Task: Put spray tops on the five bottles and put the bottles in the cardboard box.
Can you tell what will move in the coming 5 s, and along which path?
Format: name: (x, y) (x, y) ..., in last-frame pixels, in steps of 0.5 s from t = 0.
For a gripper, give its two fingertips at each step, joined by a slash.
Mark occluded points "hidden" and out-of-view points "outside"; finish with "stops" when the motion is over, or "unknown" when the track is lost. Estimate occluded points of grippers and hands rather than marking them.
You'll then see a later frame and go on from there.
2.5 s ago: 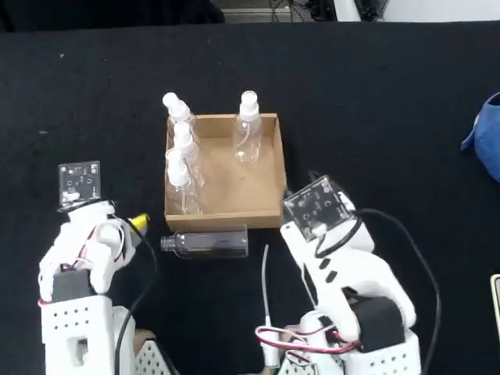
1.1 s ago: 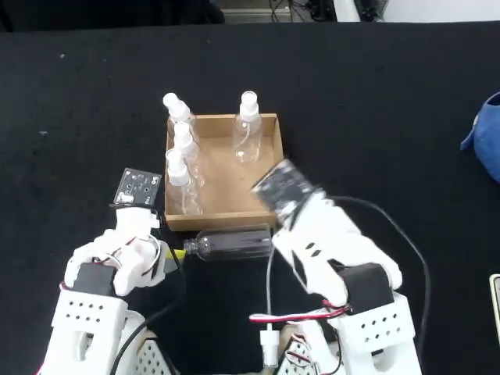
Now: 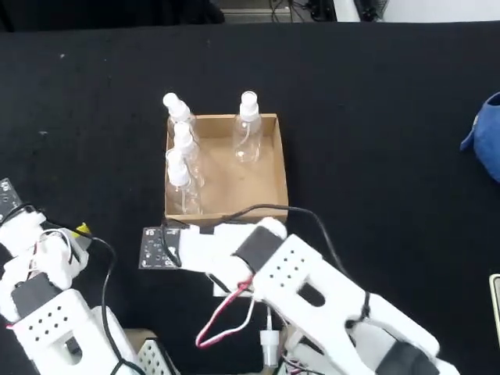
clear plastic bottle: hidden hidden hidden (237, 245) hidden hidden hidden hidden (244, 270) (246, 270) hidden
white spray top with tube: (270, 322) (270, 322) (270, 322) (270, 322) (273, 322) (273, 322) (274, 322) (274, 322) (275, 322) (277, 323) (281, 324)
left gripper: (85, 224)/(80, 227) (80, 226)/(74, 228) (73, 227)/(68, 230) (70, 228)/(65, 231) (70, 228)/(65, 231) (70, 228)/(65, 231) (68, 228)/(62, 231) (55, 229)/(50, 232) (50, 229)/(45, 232) (50, 229)/(45, 232) (61, 226)/(55, 228)
right gripper: (227, 271)/(228, 225) (223, 271)/(225, 224) (222, 271)/(224, 225) (225, 272)/(226, 228) (233, 273)/(232, 231) (236, 273)/(233, 232) (234, 273)/(232, 234) (234, 276)/(233, 241) (235, 282)/(234, 250) (237, 285)/(235, 255) (256, 257)/(263, 232)

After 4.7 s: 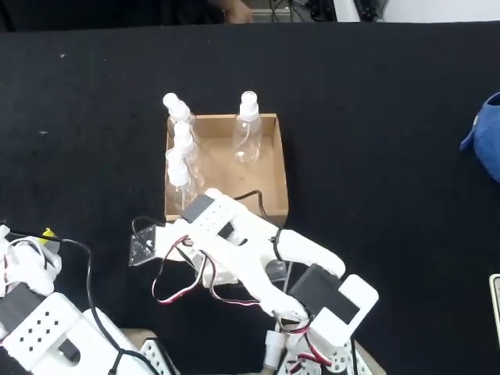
white spray top with tube: (279, 323) (282, 325) (286, 327) (286, 327) (286, 327) (286, 327) (280, 325) (245, 312) (207, 300) (198, 304) (194, 306)
left gripper: (50, 229)/(45, 232) (68, 223)/(62, 225) (85, 218)/(79, 219) (189, 271)/(184, 265) (276, 309)/(270, 298) (287, 328)/(268, 305) (287, 323)/(273, 311) (257, 308)/(252, 300) (225, 298)/(222, 289) (201, 310)/(198, 299) (181, 318)/(178, 308)
right gripper: (237, 285)/(236, 255) (269, 238)/(281, 216) (301, 191)/(327, 176) (441, 179)/(472, 185) (497, 223)/(498, 242) (498, 230)/(498, 250) (498, 230)/(498, 249) (498, 229)/(498, 248) (498, 229)/(498, 248) (498, 225)/(498, 245) (494, 219)/(498, 238)

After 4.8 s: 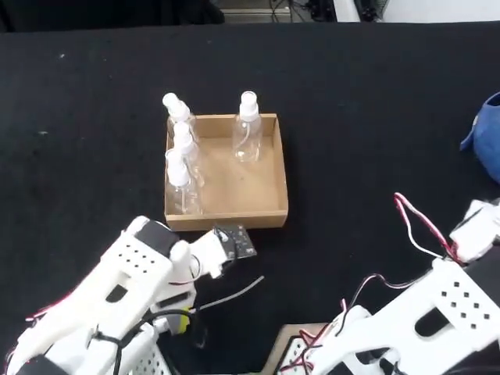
white spray top with tube: (195, 309) (192, 301) (190, 293) (190, 291) (190, 289) (189, 286) (166, 275) (116, 259) (71, 245) (61, 232) (65, 226)
left gripper: (183, 321)/(180, 311) (179, 315)/(175, 304) (176, 309)/(172, 297) (178, 306)/(174, 295) (181, 302)/(176, 292) (180, 298)/(175, 288) (156, 291)/(151, 280) (106, 278)/(99, 268) (64, 265)/(56, 256) (55, 249)/(46, 239) (54, 245)/(44, 234)
right gripper: (495, 220)/(498, 239) (492, 217)/(498, 236) (489, 215)/(498, 233) (489, 215)/(498, 233) (489, 215)/(498, 233) (489, 215)/(498, 233) (489, 215)/(498, 233) (489, 215)/(498, 233) (489, 215)/(498, 233) (489, 215)/(498, 233) (484, 211)/(498, 228)

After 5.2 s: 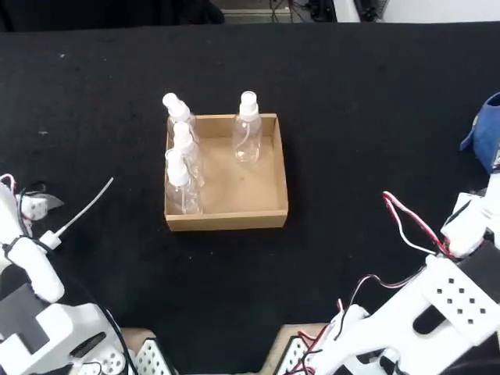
white spray top with tube: (65, 227) (65, 227) (63, 238) (57, 250) (51, 252) (50, 252) (47, 252) (36, 248) (31, 238) (31, 238) hidden
left gripper: (52, 248)/(41, 236) (50, 249)/(41, 237) (48, 246)/(41, 247) (45, 242)/(39, 253) (45, 239)/(35, 248) (44, 239)/(34, 248) (42, 238)/(32, 247) (36, 233)/(25, 240) (35, 223)/(23, 230) (31, 205)/(18, 211) (59, 155)/(39, 156)
right gripper: (480, 208)/(498, 225) (480, 208)/(498, 225) (480, 208)/(498, 225) (480, 208)/(498, 225) (480, 208)/(498, 225) (480, 208)/(498, 225) (480, 208)/(498, 225) (480, 207)/(498, 224) (475, 198)/(498, 214) (428, 169)/(462, 179) (353, 143)/(393, 143)

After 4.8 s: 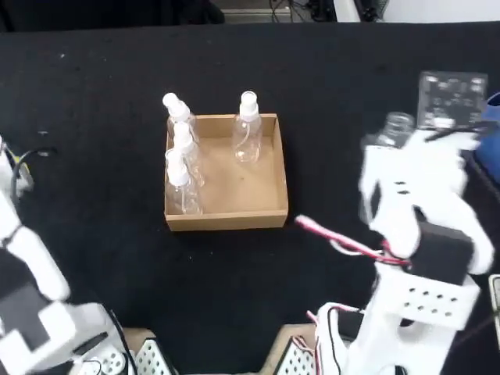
clear plastic bottle: (387, 166) (354, 168) (321, 171) (301, 173) (301, 173) (301, 173) (301, 173) (299, 172) (295, 167) (270, 168) (267, 170)
white spray top with tube: hidden hidden hidden (263, 57) (317, 67) (320, 83) (312, 131) (304, 158) (309, 152) (281, 154) (275, 156)
left gripper: (23, 177)/(9, 181) (113, 122)/(83, 118) (203, 67)/(156, 55) (304, 47)/(256, 29) (353, 54)/(313, 35) (353, 74)/(317, 55) (348, 128)/(303, 98) (334, 133)/(276, 98) (168, 112)/(102, 106) (105, 145)/(58, 160) (111, 158)/(67, 173)
right gripper: (367, 141)/(406, 143) (333, 145)/(372, 143) (298, 150)/(338, 144) (277, 153)/(317, 144) (277, 154)/(317, 144) (277, 154)/(317, 145) (277, 154)/(317, 145) (276, 153)/(316, 145) (275, 146)/(317, 139) (250, 147)/(294, 144) (247, 152)/(287, 148)

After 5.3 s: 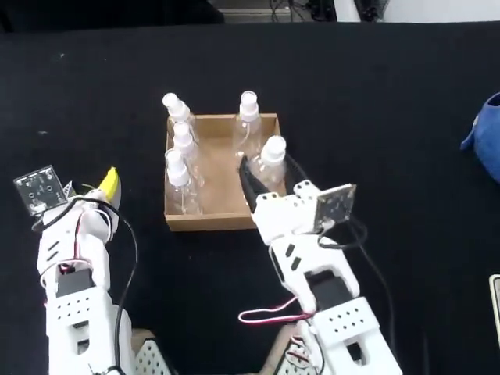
clear plastic bottle: (266, 172) (264, 170) (263, 169) (261, 167) (260, 163) (255, 158) (258, 160) (260, 162) (262, 165) (260, 166) (258, 167)
white spray top with tube: (271, 157) (269, 155) (267, 153) (266, 151) (265, 148) (258, 138) (260, 141) (263, 144) (266, 147) (262, 148) (258, 149)
left gripper: (114, 166)/(72, 181) (115, 168)/(73, 183) (115, 170)/(74, 184) (110, 173)/(75, 185) (97, 177)/(75, 185) stops
right gripper: (245, 155)/(283, 151) (243, 153)/(281, 148) (242, 151)/(279, 145) (240, 149)/(278, 143) (239, 147)/(277, 141) (234, 141)/(271, 137) (237, 143)/(273, 138) (239, 145)/(275, 140) (241, 147)/(277, 141) (240, 148)/(274, 142) (238, 149)/(270, 143)

